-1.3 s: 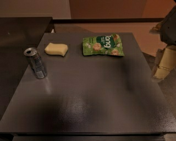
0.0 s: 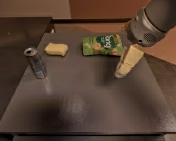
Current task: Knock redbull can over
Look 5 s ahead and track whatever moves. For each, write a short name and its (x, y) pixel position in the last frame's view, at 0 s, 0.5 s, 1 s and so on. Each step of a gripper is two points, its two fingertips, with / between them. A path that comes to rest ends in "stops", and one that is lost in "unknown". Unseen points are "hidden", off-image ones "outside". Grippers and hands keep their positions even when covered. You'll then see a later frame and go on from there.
silver and blue Red Bull can: (36, 63) (36, 63) (36, 63) (36, 63) (36, 63) (36, 63) (36, 63) (36, 63) (37, 61) (42, 58) (54, 55)
robot gripper with tan fingers: (118, 75)/(120, 30) (97, 75)/(101, 32) (75, 75)/(82, 34) (61, 76)/(68, 36) (47, 77)/(54, 38) (38, 78)/(44, 39) (31, 78)/(37, 44) (29, 69)/(34, 49) (30, 64)/(34, 50) (36, 61)/(39, 49) (49, 59)/(50, 48)

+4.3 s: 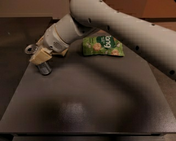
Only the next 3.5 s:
silver and blue Red Bull can: (38, 59) (50, 56) (62, 58) (71, 63) (73, 66) (74, 70) (74, 73) (78, 77)
robot gripper with tan fingers: (31, 61)/(35, 50) (45, 59)/(47, 48) (58, 62)/(57, 51) (68, 67)/(66, 55) (71, 73)/(68, 60) (72, 78)/(68, 65) (72, 81)/(67, 69) (79, 89)/(62, 66)

